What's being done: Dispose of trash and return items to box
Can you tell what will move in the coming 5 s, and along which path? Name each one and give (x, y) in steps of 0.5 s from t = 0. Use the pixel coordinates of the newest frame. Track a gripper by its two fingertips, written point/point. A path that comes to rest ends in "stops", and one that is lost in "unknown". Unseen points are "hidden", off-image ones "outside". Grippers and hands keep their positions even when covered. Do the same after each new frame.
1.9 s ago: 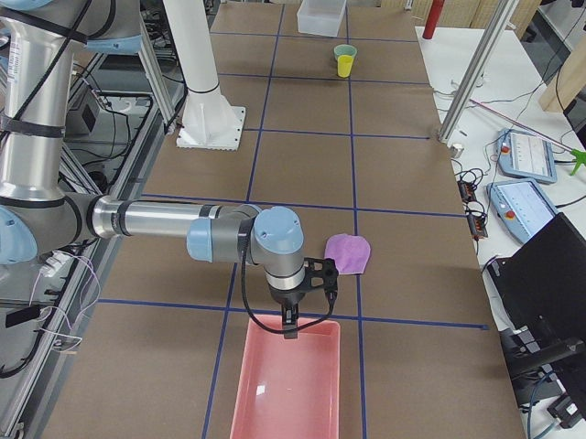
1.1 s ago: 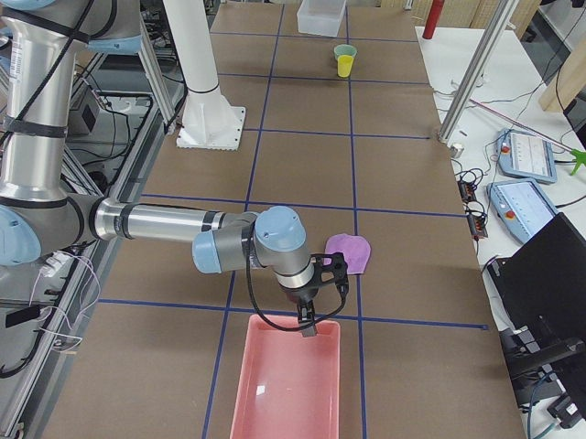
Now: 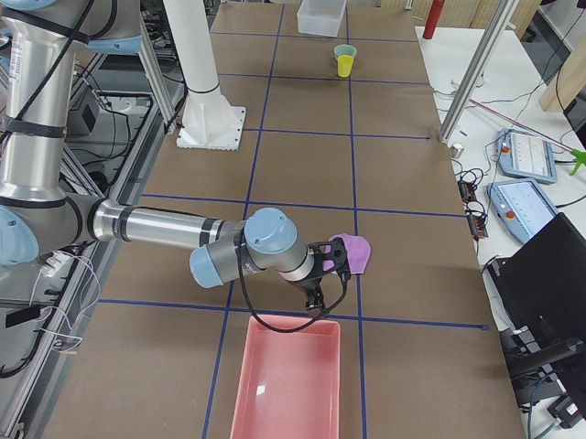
yellow cup: (344, 66) (344, 66) (344, 66) (344, 66) (345, 65) (345, 54) (343, 24) (337, 4) (325, 1) (326, 5) (327, 10)
right gripper: outside outside (344, 52)/(344, 47) (347, 59)/(348, 54) (348, 59)/(350, 56) (347, 56)/(348, 53) outside outside outside outside (328, 4)/(330, 3)

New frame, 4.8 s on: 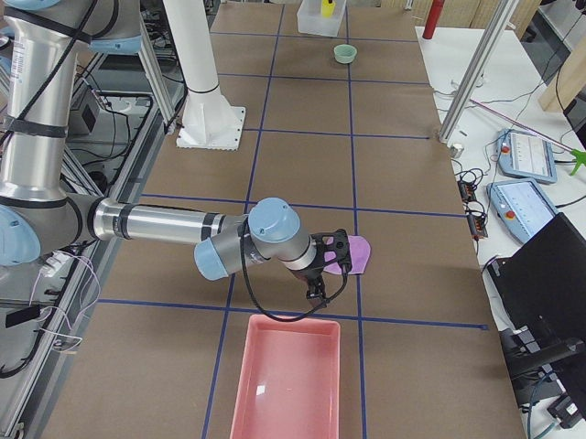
light green bowl: (345, 54) (345, 54) (345, 54) (345, 54) (345, 54) (345, 54) (344, 55) (345, 56) (346, 41) (347, 13) hidden
right gripper: (329, 3)/(331, 1) (328, 8)/(330, 6) (327, 13)/(330, 11) outside (349, 35)/(351, 32) (349, 41)/(351, 38) (349, 51)/(351, 48) (348, 52)/(349, 48) outside outside outside

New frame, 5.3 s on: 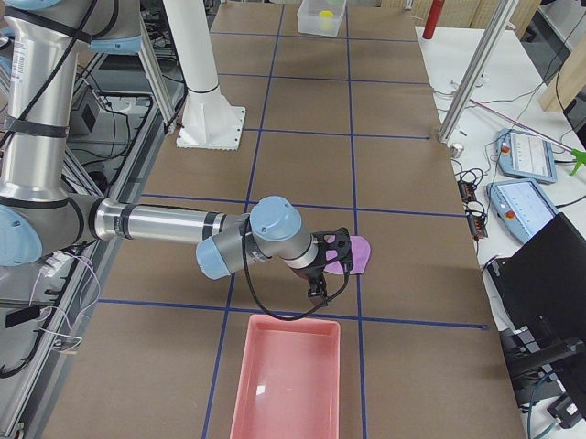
left gripper: (321, 305)/(320, 299) (322, 305)/(320, 299) (322, 305)/(320, 299) (322, 305)/(320, 299) (322, 305)/(320, 299) (323, 301)/(321, 295) (324, 294)/(322, 288) (336, 275)/(335, 268) (354, 248)/(355, 242) (356, 243)/(358, 237) (349, 248)/(354, 242)

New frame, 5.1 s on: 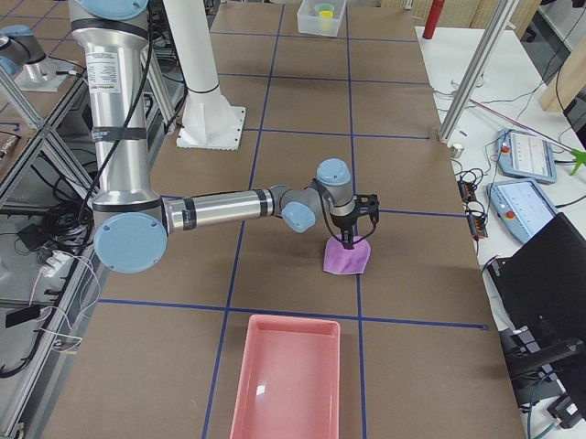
purple cloth: (347, 254) (348, 243) (348, 225) (342, 232) (306, 309) (281, 364) (274, 383) (272, 391) stops
left gripper: (348, 249)/(353, 243) (349, 231)/(352, 228) (348, 214)/(350, 211) (348, 219)/(349, 216) (314, 306)/(315, 304) (288, 370)/(289, 366) (280, 393)/(281, 388) (294, 379)/(295, 373) (321, 344)/(321, 338) (328, 303)/(328, 297) (320, 297)/(320, 290)

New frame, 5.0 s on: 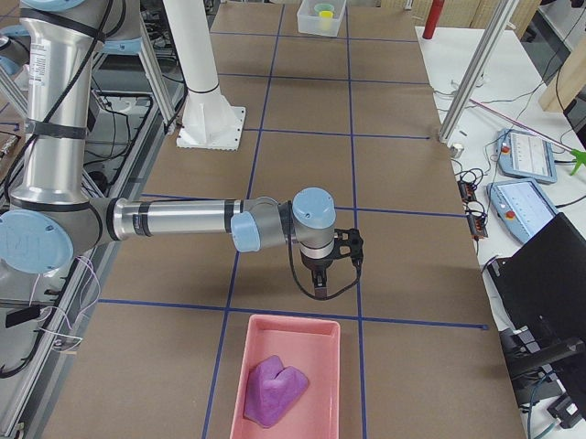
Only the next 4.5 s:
left gripper: (320, 296)/(320, 290) (312, 306)/(312, 300) (303, 315)/(303, 309) (296, 322)/(296, 316) (298, 321)/(298, 314) (299, 318)/(299, 312) (299, 315)/(299, 308) (299, 312)/(299, 305) (299, 308)/(299, 301) (299, 305)/(299, 298)

